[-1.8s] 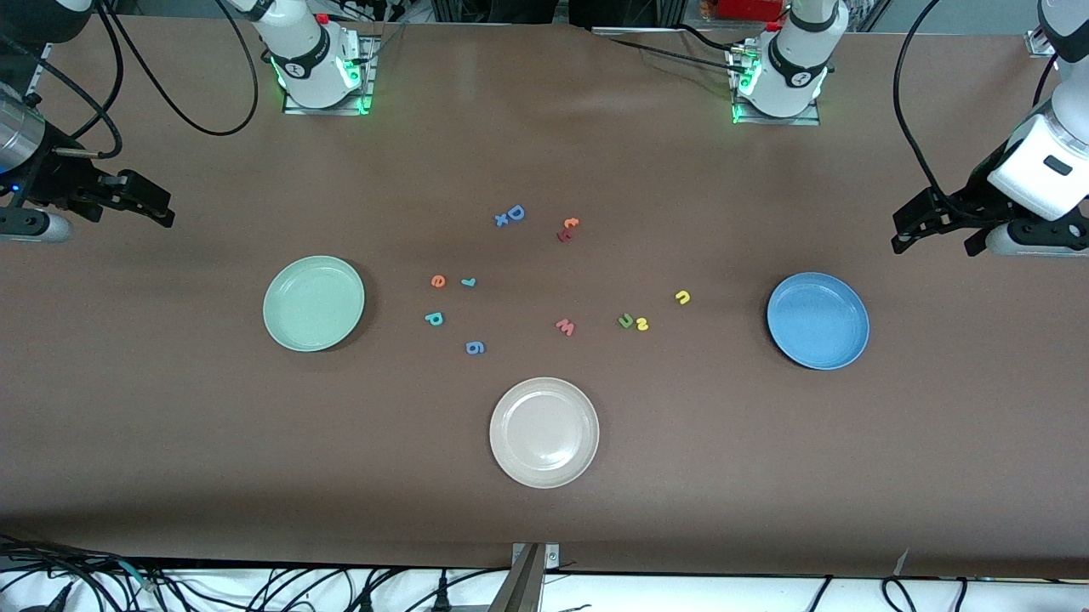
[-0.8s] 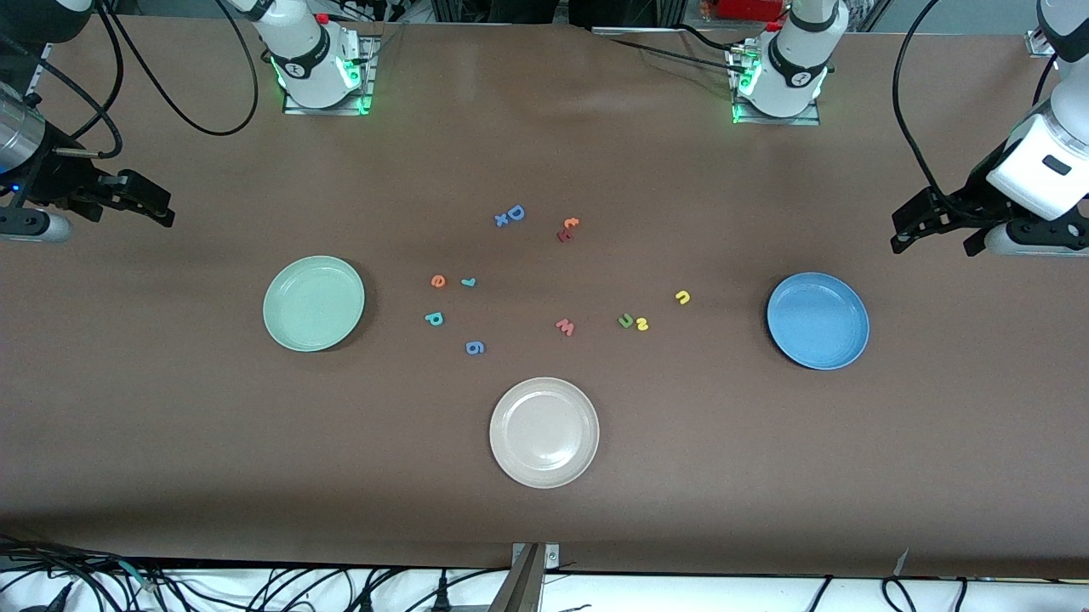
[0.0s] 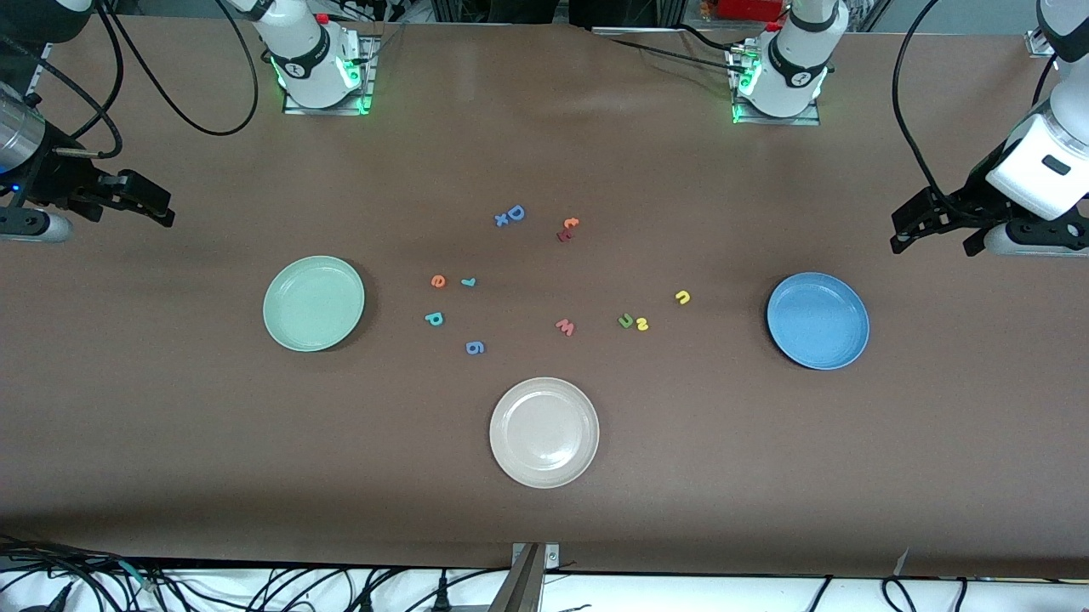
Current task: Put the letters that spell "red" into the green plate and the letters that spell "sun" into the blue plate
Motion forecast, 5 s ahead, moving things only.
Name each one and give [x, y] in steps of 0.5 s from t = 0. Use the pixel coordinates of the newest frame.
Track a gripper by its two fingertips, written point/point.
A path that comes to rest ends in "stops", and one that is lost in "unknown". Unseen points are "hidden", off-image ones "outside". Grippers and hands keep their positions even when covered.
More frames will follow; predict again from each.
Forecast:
robot's left gripper: [895, 247]/[961, 249] [893, 246]/[959, 249] [895, 246]/[961, 249] [891, 249]/[956, 251] [887, 250]/[951, 253] [844, 265]/[903, 270] [758, 274]/[811, 285] [697, 290]/[742, 304] [671, 289]/[711, 312] [684, 281]/[712, 313] [670, 279]/[695, 311]
robot's right gripper: [104, 217]/[169, 221] [104, 217]/[170, 221] [166, 225]/[230, 227] [287, 254]/[344, 256] [372, 274]/[419, 284] [411, 280]/[450, 295] [416, 278]/[446, 291] [420, 273]/[450, 286] [421, 273]/[451, 286] [432, 279]/[443, 283] [427, 280]/[439, 285]

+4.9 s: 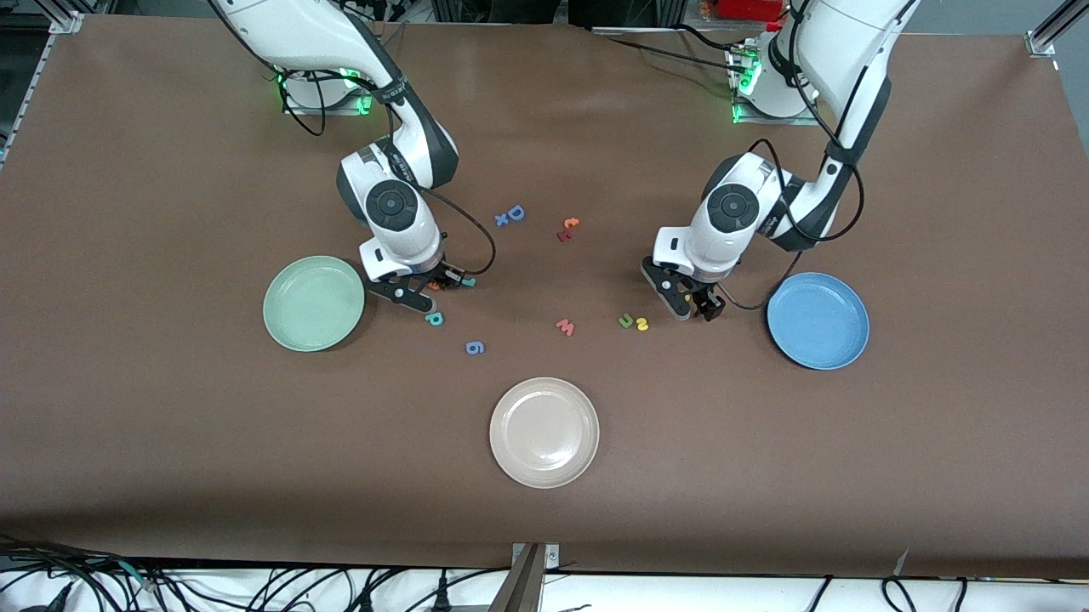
orange letter e: [437, 280] hidden hidden hidden hidden hidden [327, 296] stops
robot's left gripper: [671, 279]/[696, 311] [669, 282]/[691, 312] [670, 288]/[690, 314] [679, 293]/[699, 319] [685, 301]/[697, 316] [686, 304]/[695, 316] [724, 310]/[736, 321] [796, 313]/[809, 323] [796, 306]/[813, 319] [757, 311]/[787, 335] [678, 298]/[712, 311]
robot's right gripper: [430, 280]/[442, 285] [356, 290]/[370, 293] [318, 295]/[332, 297] [318, 293]/[331, 295] [305, 292]/[345, 299] [354, 282]/[396, 297] [397, 299]/[429, 324] [421, 311]/[447, 335] [429, 316]/[444, 330] [432, 320]/[442, 328] [387, 324]/[398, 330]

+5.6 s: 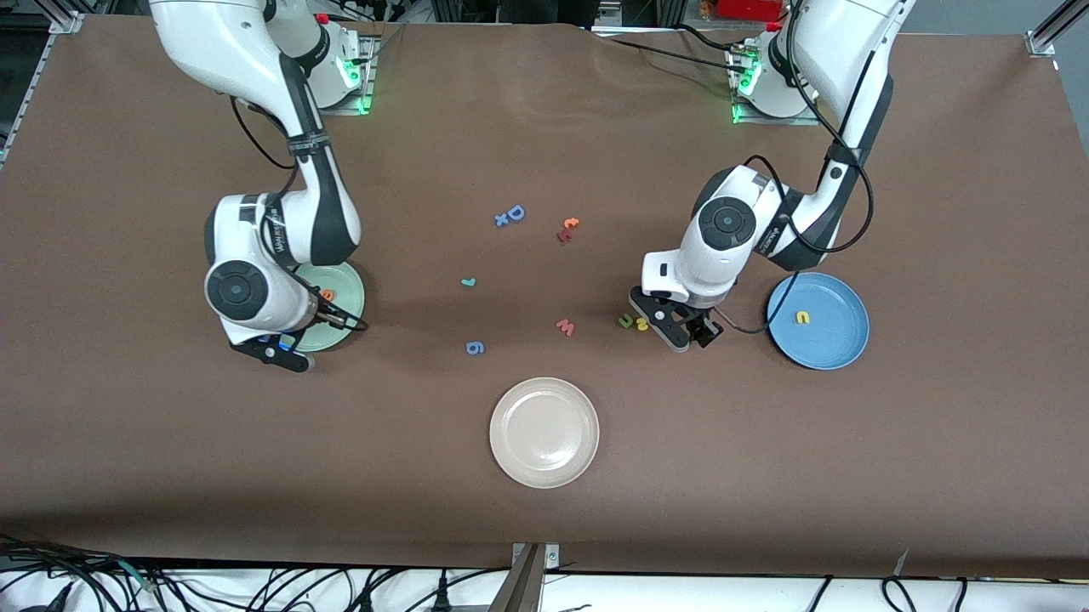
robot's left gripper: [664, 312]/[689, 338] [640, 303]/[651, 334] [637, 301]/[646, 332] [639, 301]/[647, 332] [636, 304]/[645, 335] [636, 305]/[643, 333] [634, 309]/[641, 333] [635, 317]/[639, 330] [635, 317]/[640, 330] [651, 328]/[657, 340] [736, 335]/[745, 346]
robot's right gripper: [314, 310]/[327, 315] [296, 298]/[308, 302] [291, 293]/[304, 296] [285, 282]/[326, 293] [359, 265]/[399, 287] [429, 259]/[459, 287] [456, 267]/[477, 291] [460, 273]/[476, 291] [461, 276]/[473, 290] [465, 280]/[470, 286] [459, 280]/[465, 285]

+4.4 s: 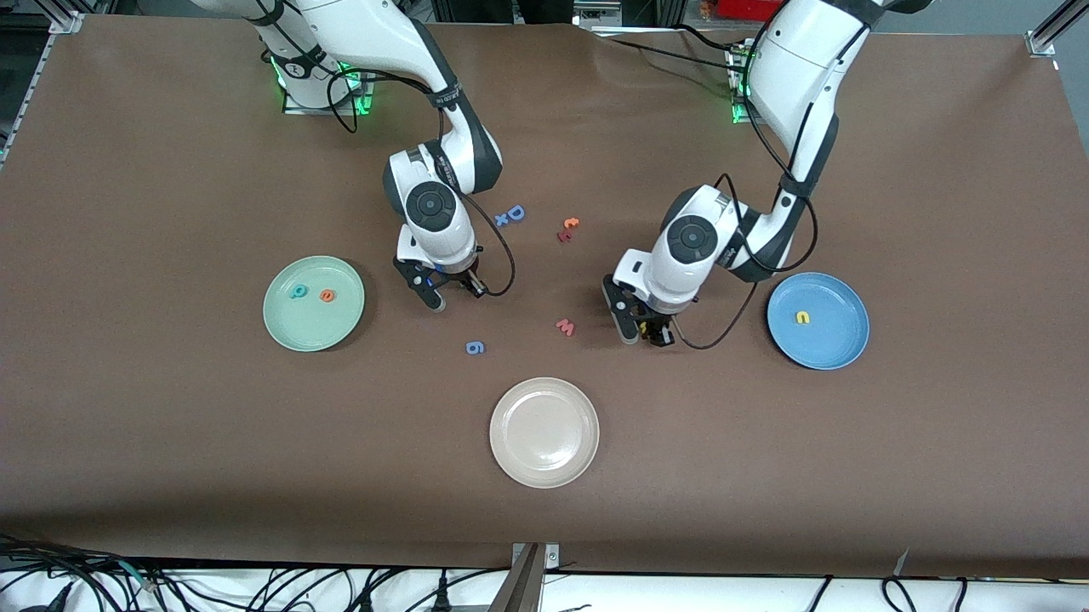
yellow letter s: [643, 326] hidden hidden hidden hidden hidden [817, 325] stops
robot's left gripper: [642, 322]/[647, 336] [711, 335]/[719, 346] [803, 328]/[814, 337] [808, 315]/[823, 327] [799, 317]/[829, 341] [701, 300]/[732, 320] [639, 303]/[670, 319] [624, 309]/[650, 333] [608, 309]/[631, 332] stops
robot's right gripper: [465, 280]/[470, 286] [464, 280]/[469, 286] [405, 289]/[412, 295] [320, 313]/[328, 317] [313, 318]/[321, 321] [308, 316]/[328, 325] [300, 311]/[341, 329] [280, 291]/[329, 308] [221, 274]/[278, 285] [197, 247]/[257, 256] [106, 223]/[167, 230]

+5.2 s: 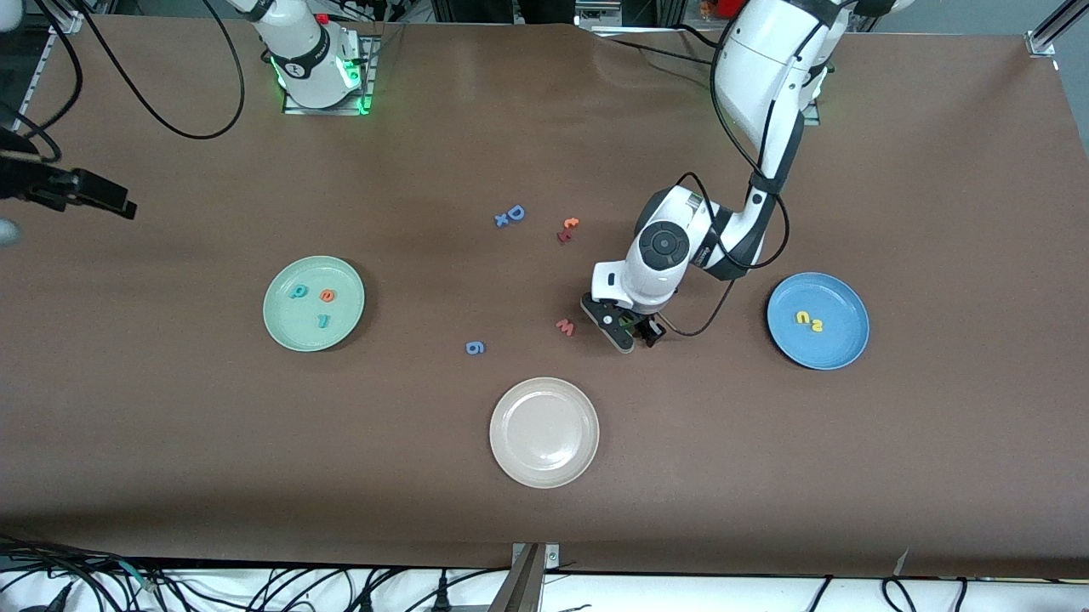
robot's left gripper: [616, 312]/[635, 333] [621, 313]/[636, 330] [622, 315]/[638, 333] [624, 317]/[641, 335] [625, 318]/[639, 334] [626, 320]/[638, 332] [628, 322]/[636, 331] [671, 342]/[680, 351] [791, 341]/[800, 351] [800, 323]/[813, 339] [850, 335]/[897, 375]
robot's right gripper: [73, 208]/[135, 215] [80, 189]/[147, 192] [88, 197]/[154, 200] [75, 196]/[140, 201] [76, 203]/[141, 207] [78, 203]/[142, 207] [82, 205]/[147, 209] [83, 208]/[147, 212] [89, 221]/[152, 225] stops

